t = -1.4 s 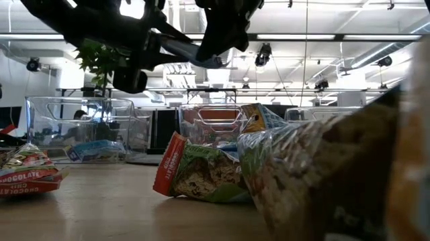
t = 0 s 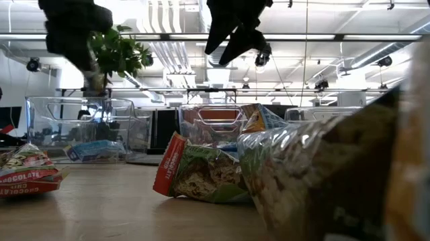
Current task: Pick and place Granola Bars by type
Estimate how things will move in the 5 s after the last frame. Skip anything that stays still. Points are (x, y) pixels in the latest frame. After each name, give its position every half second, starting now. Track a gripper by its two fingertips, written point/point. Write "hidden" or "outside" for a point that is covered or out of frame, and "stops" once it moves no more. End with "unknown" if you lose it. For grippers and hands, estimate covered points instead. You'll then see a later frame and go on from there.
blue and silver granola bar: (94, 84) (96, 106) (99, 129) (101, 151) stops
blue and orange granola bar: hidden hidden hidden hidden hidden hidden hidden hidden (371, 88) (326, 76) (311, 115)
robot's left gripper: (87, 72)/(88, 70) (94, 89)/(95, 88) (85, 51)/(83, 41) (86, 47)/(83, 36) (95, 61)/(92, 52) (99, 66)/(96, 56) (108, 61)/(106, 49) (115, 56)/(113, 43) (112, 61)/(110, 50) (108, 77)/(113, 68) (117, 77)/(126, 68)
robot's right gripper: (209, 54)/(220, 64) (208, 54)/(220, 64) (225, 58)/(235, 69) (327, 65)/(328, 76) outside outside outside outside (358, 86)/(363, 87) (326, 80)/(330, 80) (307, 119)/(312, 118)

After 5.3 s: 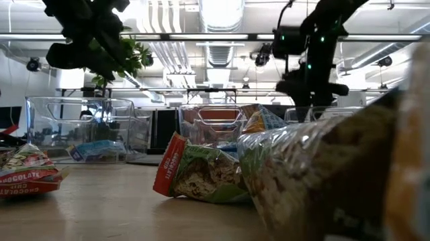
red and green Chewy bar: (26, 172) (26, 172) (26, 172) (26, 172) (34, 171) (71, 137) (125, 83) (172, 79) (213, 110) (223, 130) (224, 140)
robot's left gripper: (114, 77)/(124, 67) (24, 40)/(3, 9) (28, 102)/outside (57, 125)/(11, 127) (43, 172)/outside (29, 168)/(9, 169) (117, 65)/(119, 59) (187, 78)/(190, 72) (215, 101)/(219, 95) (199, 89)/(208, 78) (163, 46)/(169, 33)
robot's right gripper: (301, 124)/(312, 123) (283, 94)/(289, 95) (283, 99)/(289, 102) (283, 97)/(290, 100) (288, 99)/(294, 101) (283, 94)/(291, 94) (270, 87)/(280, 87) (268, 87)/(279, 87) (275, 79)/(286, 81) (277, 76)/(287, 79) (274, 79)/(284, 87)

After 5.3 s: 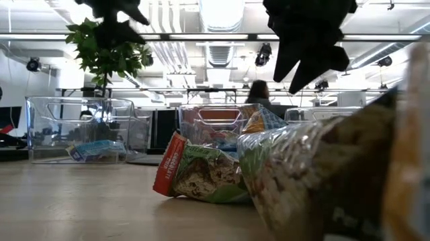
blue and orange granola bar: (252, 156) (252, 156) (252, 156) (270, 114) (318, 75) (349, 110) hidden hidden hidden hidden hidden
robot's left gripper: (145, 41)/(148, 27) (119, 61)/(121, 47) (111, 67)/(114, 52) (117, 61)/(120, 46) (132, 53)/(134, 36) (137, 69)/(142, 53) (148, 75)/(142, 59) (162, 108)/(140, 102) (199, 144)/(179, 146) (184, 174)/(165, 177) (195, 154)/(190, 155)
robot's right gripper: (277, 83)/(290, 93) (254, 110)/(272, 121) (260, 180)/(280, 177) (271, 142)/(272, 142) (321, 68)/(324, 69) (331, 112)/(339, 112) (292, 58)/(302, 65) (294, 52)/(306, 62) (287, 56)/(301, 67) (288, 59)/(302, 69) (306, 49)/(316, 63)

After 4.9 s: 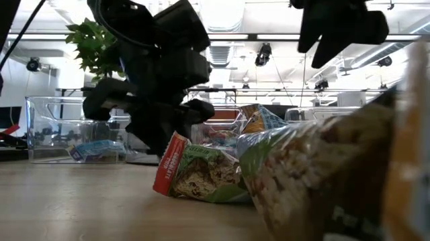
blue and orange granola bar: hidden (256, 58) (257, 55) (265, 41) (265, 42) (289, 52) (312, 63) hidden hidden hidden hidden
robot's left gripper: (188, 166)/(182, 167) (234, 83)/(231, 81) (239, 80)/(236, 80) (245, 70)/(242, 69) (244, 68)/(242, 67) (234, 84)/(233, 87) (195, 74)/(193, 73) (157, 76)/(157, 71) (105, 78)/(99, 66) outside outside
robot's right gripper: (302, 56)/(313, 67) (285, 32)/(301, 56) (263, 10)/(289, 52) (260, 29)/(281, 61) (267, 48)/(274, 57) (263, 58)/(270, 64) (317, 71)/(324, 72) (306, 97)/(313, 97) (287, 102)/(306, 105) (268, 58)/(285, 75) (240, 95)/(268, 111)

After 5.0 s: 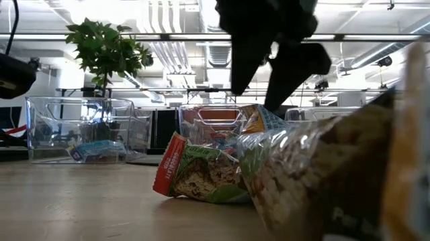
dark green granola bar: hidden hidden hidden hidden (67, 48) (90, 76) (107, 112) (109, 143) (106, 149) stops
robot's left gripper: outside outside outside outside (56, 48)/(52, 44) (95, 82)/(97, 79) (92, 102)/(97, 96) (97, 74)/(102, 62) (101, 57)/(104, 44) (99, 63)/(101, 50) (98, 65)/(100, 52)
robot's right gripper: (240, 95)/(268, 111) (226, 90)/(254, 108) (229, 95)/(253, 110) (188, 84)/(210, 100) (152, 30)/(169, 51) (154, 38)/(173, 56) (159, 43)/(177, 60) (217, 53)/(234, 70) (280, 5)/(317, 49) outside/(333, 16) (178, 111)/(358, 183)

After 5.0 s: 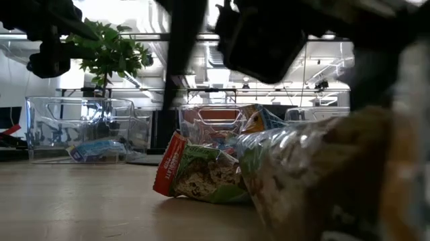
orange-ended granola bar: (339, 164) (309, 87) (292, 29) (312, 90) (313, 142) (310, 147) stops
red and green Chewy bar: (274, 179) (274, 179) (274, 179) (274, 179) (274, 179) (274, 179) (275, 179) (262, 152) (228, 83) (221, 117) (226, 141)
robot's left gripper: (98, 65)/(100, 52) (95, 63)/(97, 49) (97, 42)/(94, 24) (135, 69)/(136, 57) (170, 73)/(168, 59) (180, 63)/(158, 49) (212, 175)/(197, 178) (212, 184)/(208, 186) (220, 69)/(222, 67) (214, 116)/(217, 113) (216, 82)/(222, 74)
robot's right gripper: (178, 111)/(358, 183) (197, 182)/(265, 203) (308, 24)/(318, 26) (311, 82)/(316, 82) (307, 113)/(322, 112) (302, 59)/(325, 67) (325, 38)/(354, 53) (318, 38)/(347, 52) (292, 6)/(319, 25) outside/(309, 15) outside/(314, 18)

